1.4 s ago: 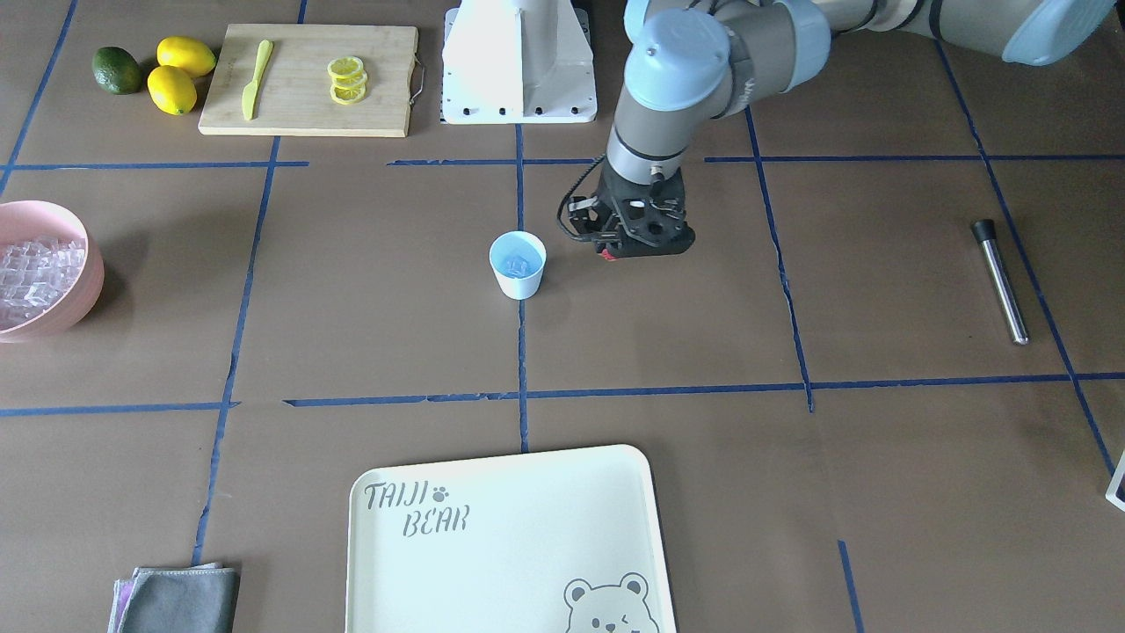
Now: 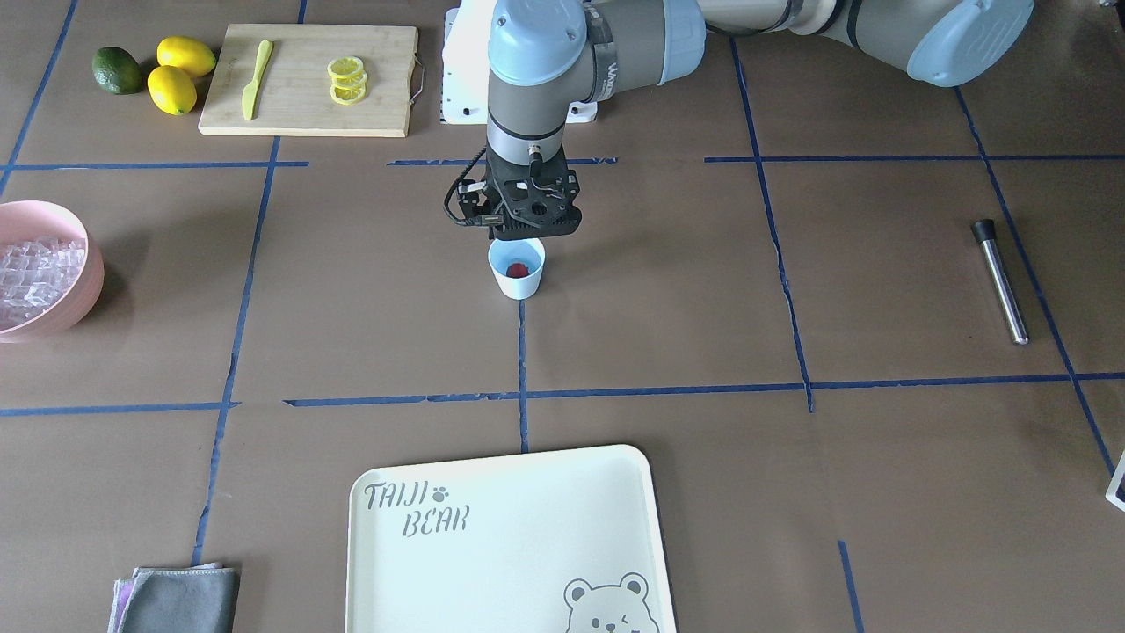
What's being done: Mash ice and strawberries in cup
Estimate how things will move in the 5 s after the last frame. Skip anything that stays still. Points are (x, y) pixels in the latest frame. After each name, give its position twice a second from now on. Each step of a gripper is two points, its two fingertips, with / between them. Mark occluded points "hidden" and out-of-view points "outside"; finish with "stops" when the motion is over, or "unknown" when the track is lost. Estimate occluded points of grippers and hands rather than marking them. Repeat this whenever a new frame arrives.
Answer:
robot's left gripper: (533, 233)/(489, 238) (580, 240)/(514, 243) (755, 249)/(689, 244) (984, 229)/(909, 223) outside/(1056, 202) outside/(1068, 260) (1063, 291)/(1008, 289) (1046, 310)/(994, 308) (1043, 321)/(992, 319) (1023, 322)/(991, 320) (1018, 321)/(997, 319)

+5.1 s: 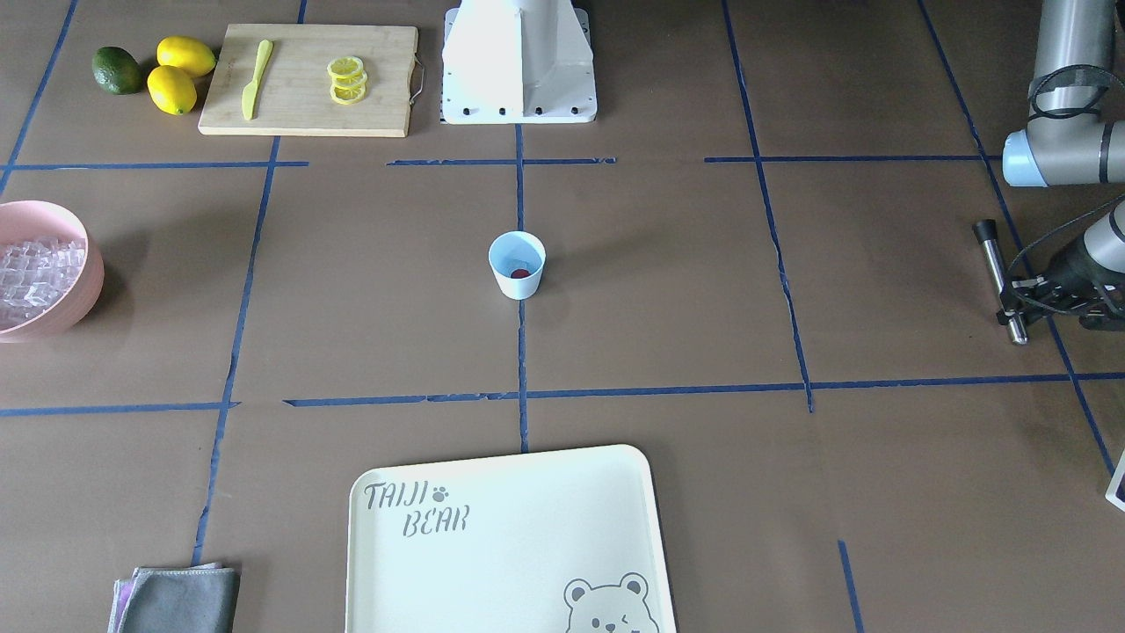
steel muddler with black tip: (1002, 281) (999, 286) (996, 292) (977, 301) (869, 295) (758, 279) (653, 244) (605, 223) (557, 202) (527, 193) (522, 201)
robot's left gripper: (1020, 321)/(999, 320) (1020, 323)/(1003, 322) (1011, 334)/(993, 330) (979, 345)/(958, 333) (899, 337)/(878, 320) (742, 294)/(727, 274) (622, 237)/(609, 217) (533, 176)/(521, 158) (524, 169)/(512, 152) (518, 173)/(506, 157) (513, 180)/(501, 164)

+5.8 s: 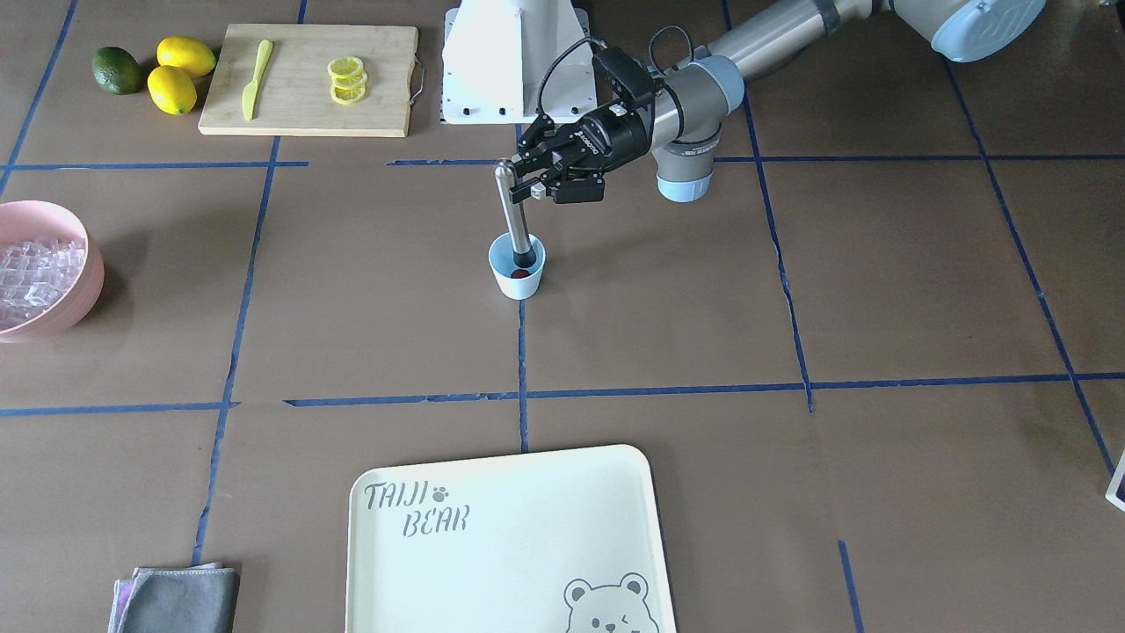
steel muddler with black tip: (515, 215) (507, 204) (502, 195) (540, 220) (579, 245) (629, 267) (703, 282) (777, 298) (858, 289) (942, 274) (1025, 258)
robot's left gripper: (505, 199)/(493, 184) (502, 198)/(490, 183) (487, 174)/(474, 158) (477, 160)/(463, 146) (527, 213)/(513, 201) (598, 287)/(583, 277) (681, 323)/(665, 313) (834, 328)/(813, 317) (983, 309)/(959, 304) (1058, 311)/(1036, 310) (1067, 298)/(1048, 299)

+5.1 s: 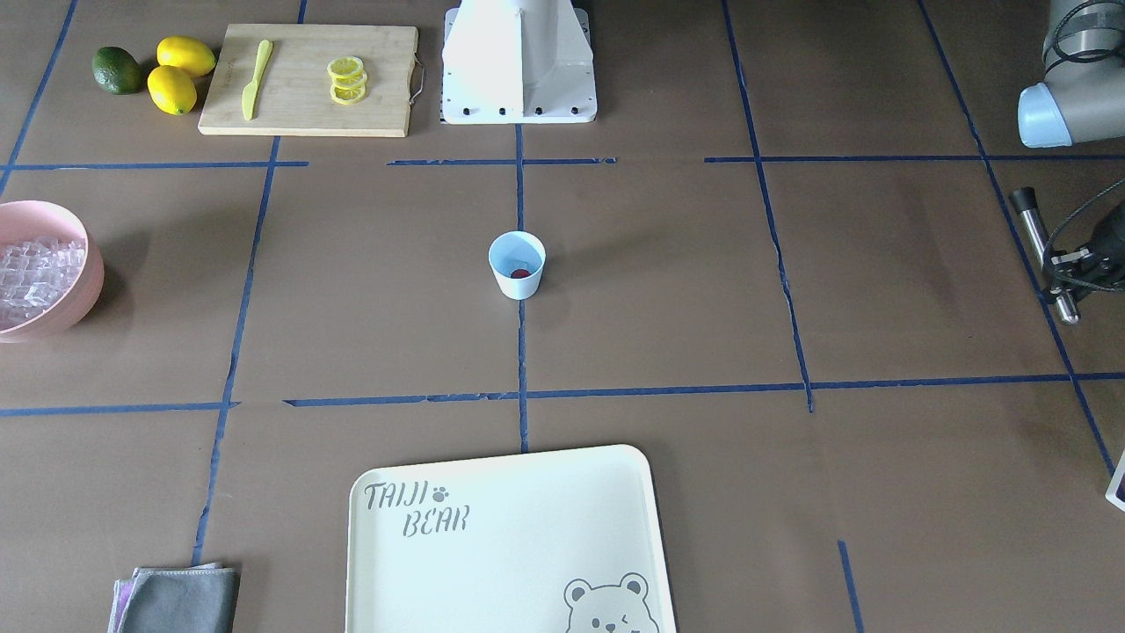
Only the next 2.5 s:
steel muddler with black tip: (1044, 255) (1020, 261) (996, 268) (984, 271) stops
robot's left gripper: (1067, 299)/(1047, 300) (1037, 301)/(1019, 302) (1023, 297)/(999, 298) (1042, 291)/(983, 292) (1109, 276)/(1045, 270) outside

